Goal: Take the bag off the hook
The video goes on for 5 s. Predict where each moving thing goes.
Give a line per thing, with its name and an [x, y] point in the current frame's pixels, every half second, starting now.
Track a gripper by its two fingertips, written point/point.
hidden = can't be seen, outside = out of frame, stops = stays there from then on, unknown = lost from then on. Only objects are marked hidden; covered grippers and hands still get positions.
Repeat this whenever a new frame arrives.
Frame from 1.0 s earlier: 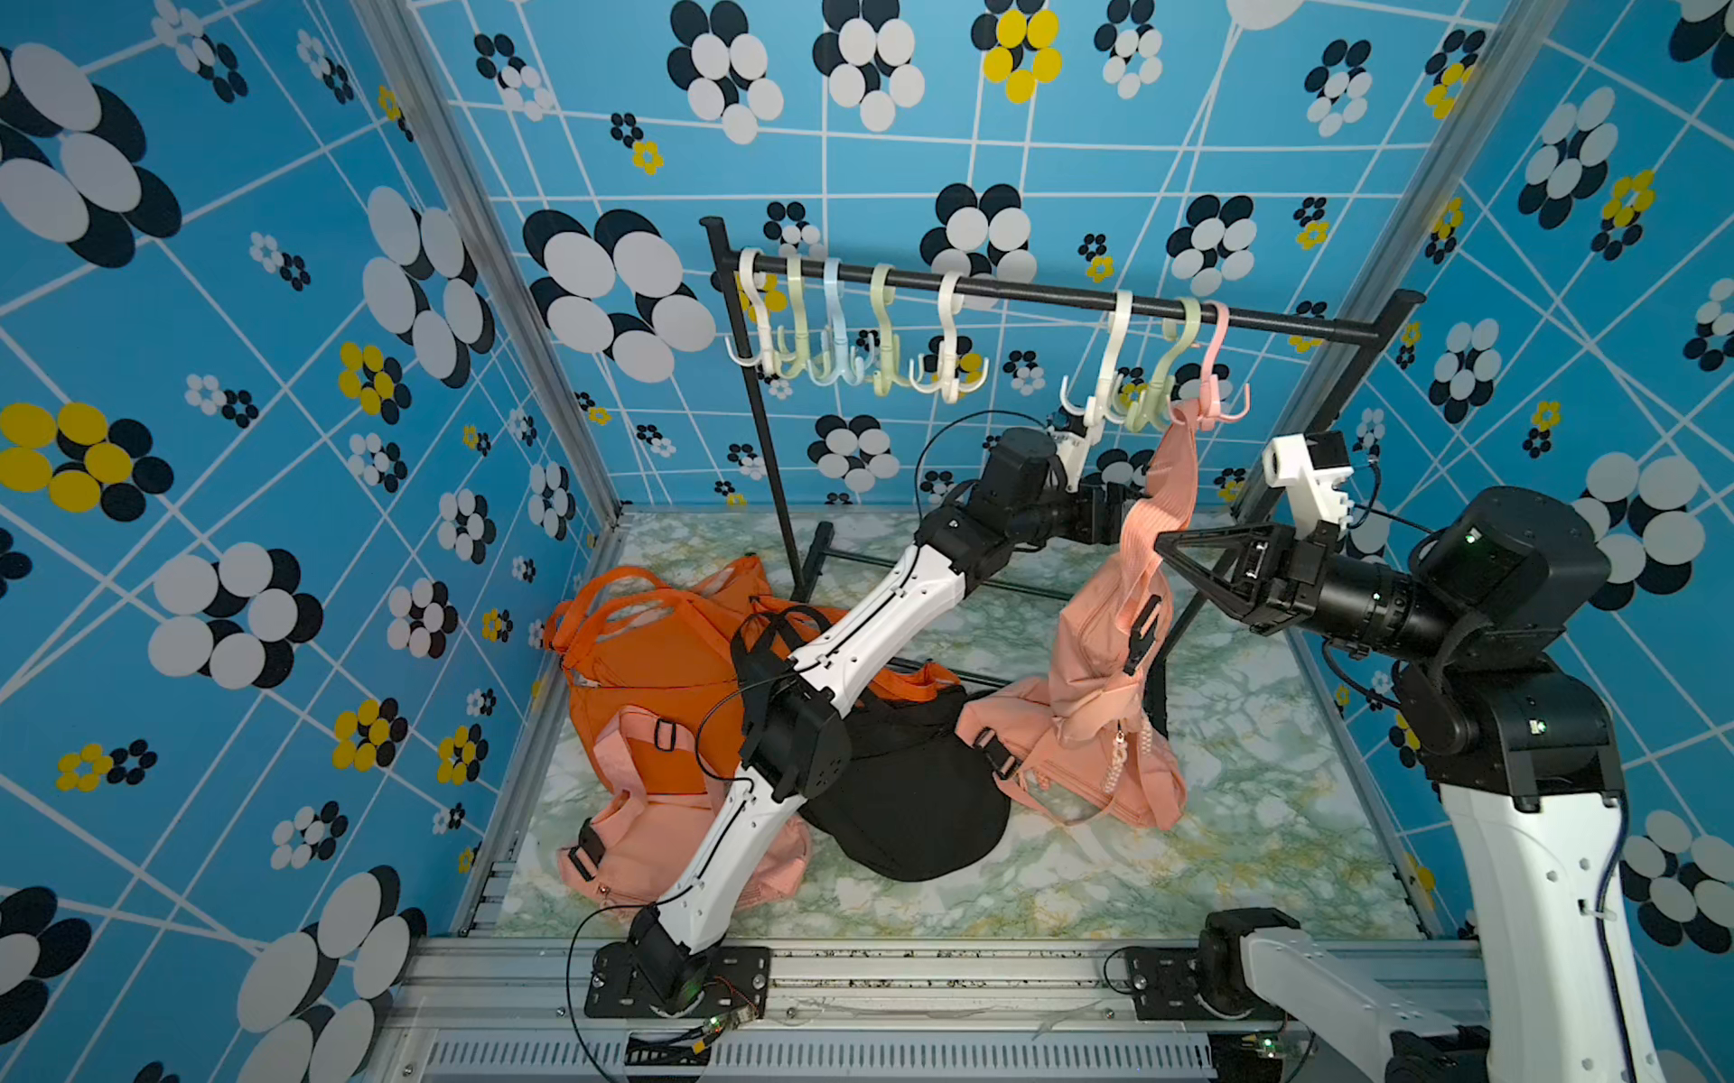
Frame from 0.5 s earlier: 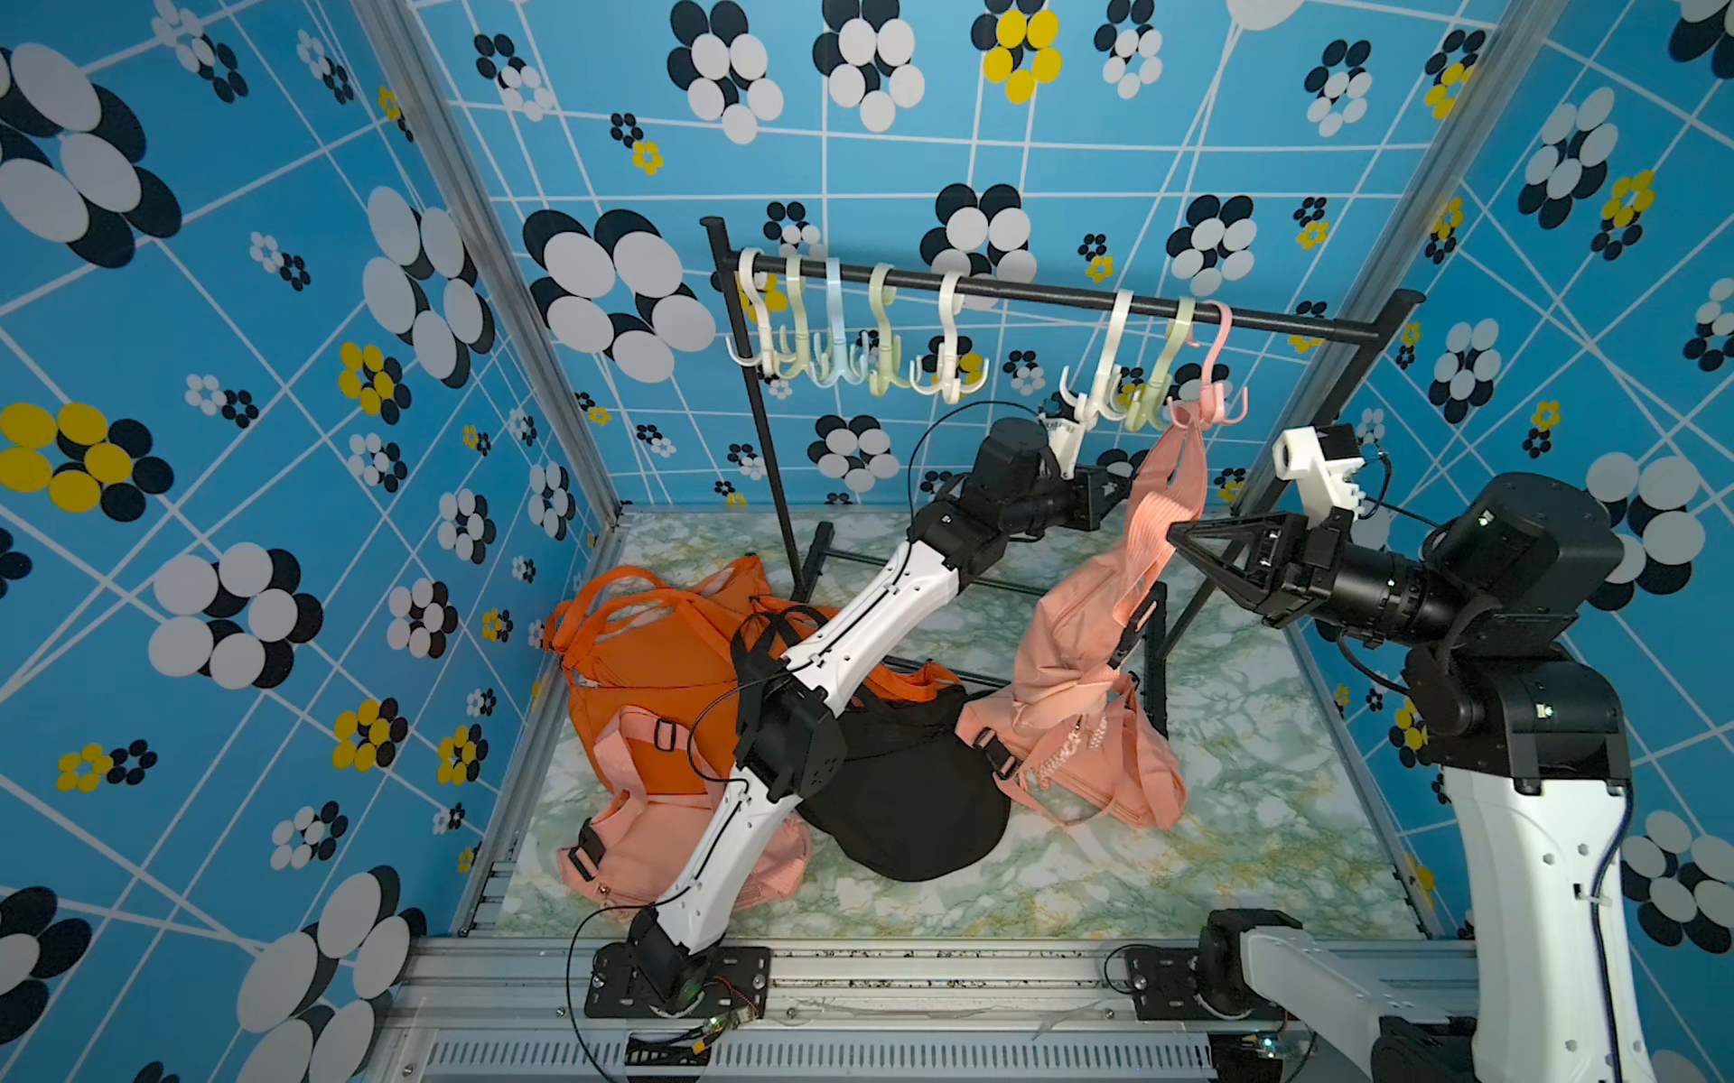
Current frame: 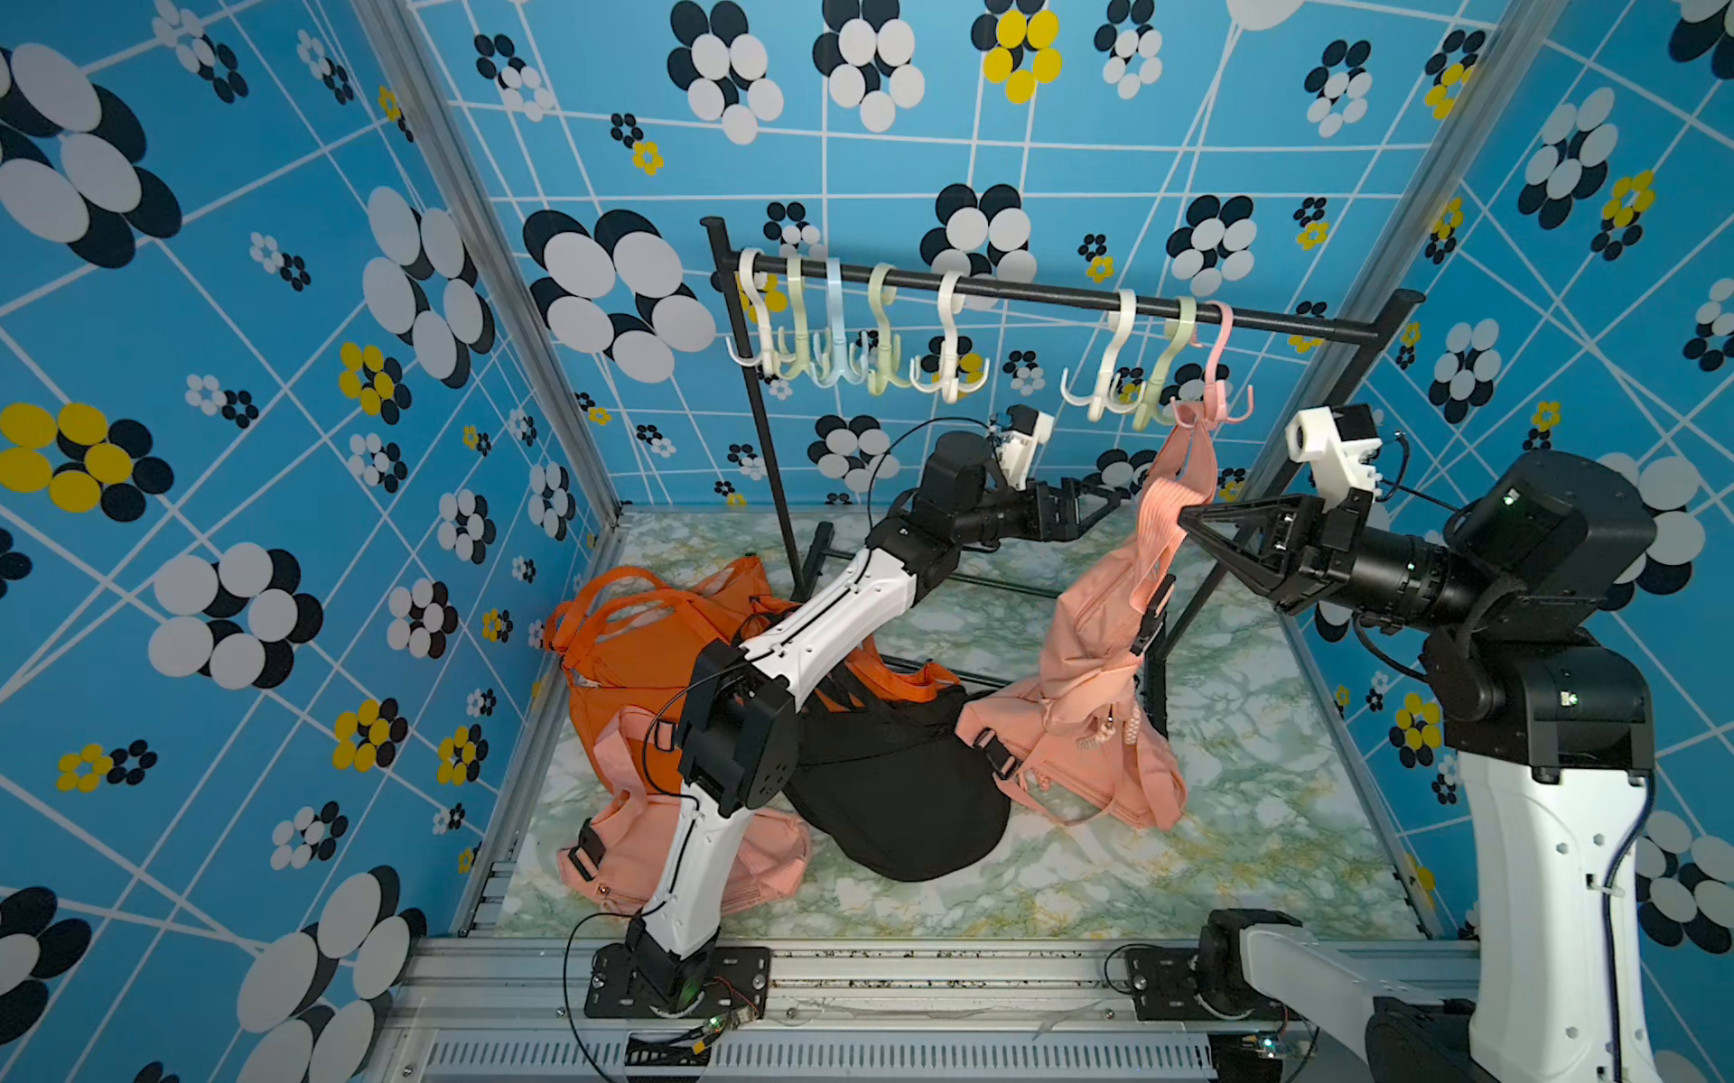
pink sling bag: [1105, 612] [1097, 623] [1121, 591] [1142, 531] [1069, 594] [1065, 693] [1065, 755] [1070, 801] [1068, 795] [1068, 783] [1072, 777]
robot's left gripper: [1075, 497]/[1119, 500] [1170, 503]/[1185, 509] [1092, 481]/[1092, 481] [1090, 422]/[1090, 422] [1068, 451]/[1068, 451] [1042, 615]/[1042, 615] [1028, 686]/[1028, 686] [1020, 734]/[1020, 734] [1012, 720]/[1012, 720] [1022, 712]/[1022, 712] [999, 704]/[1036, 706]
robot's right gripper: [1179, 515]/[1179, 517] [1183, 517]/[1183, 518] [1215, 405]/[1214, 406] [1182, 292]/[1181, 293] [1152, 480]/[1152, 481] [1148, 662]/[1149, 663] [1150, 721]/[1151, 722] [1123, 793]/[1125, 794] [1101, 771]/[1102, 772] [1101, 724]/[1103, 725] [1124, 642]/[1189, 677]

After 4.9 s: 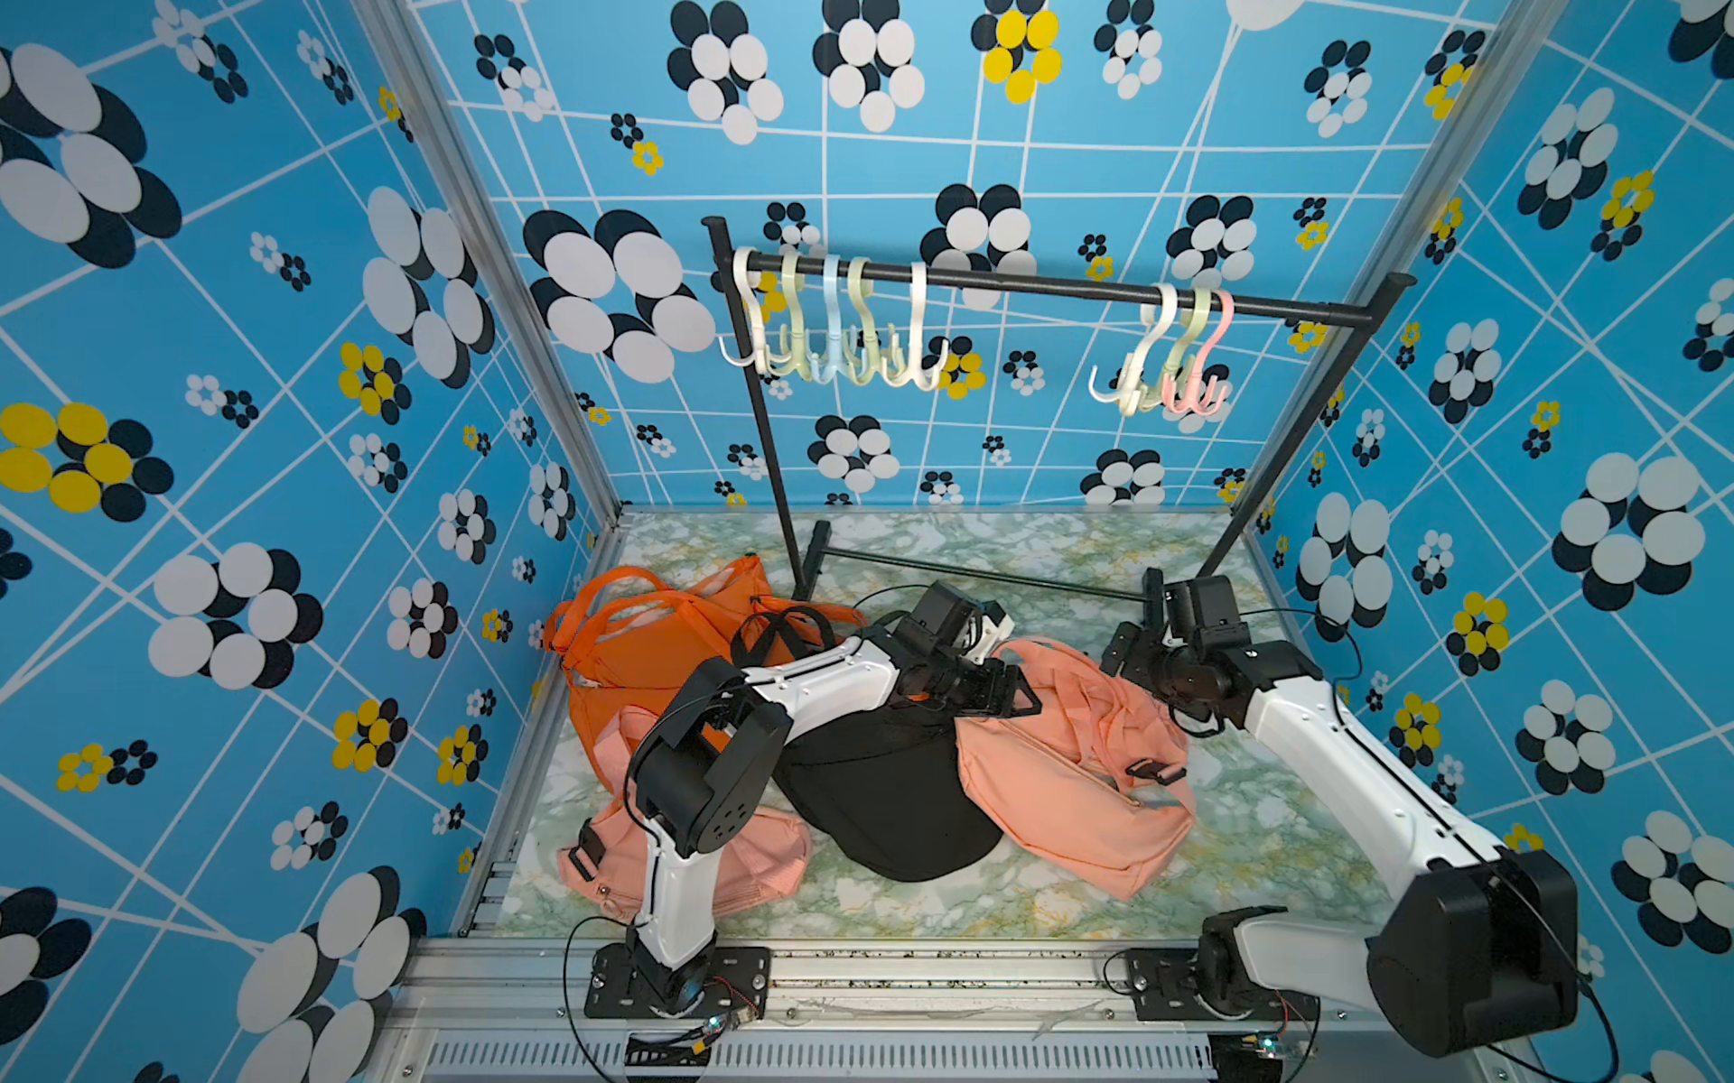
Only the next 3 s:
robot's left gripper: [1005, 709]/[1039, 709] [956, 678]/[1001, 687] [965, 733]/[1009, 748] [952, 776]/[982, 788] [809, 656]/[877, 657] [707, 661]/[780, 667] [676, 675]/[741, 670]
robot's right gripper: [1108, 653]/[1170, 686] [1188, 595]/[1262, 633] [1167, 621]/[1239, 658] [1173, 622]/[1244, 661] [1190, 638]/[1261, 678] [1158, 672]/[1231, 691] [1148, 679]/[1220, 696]

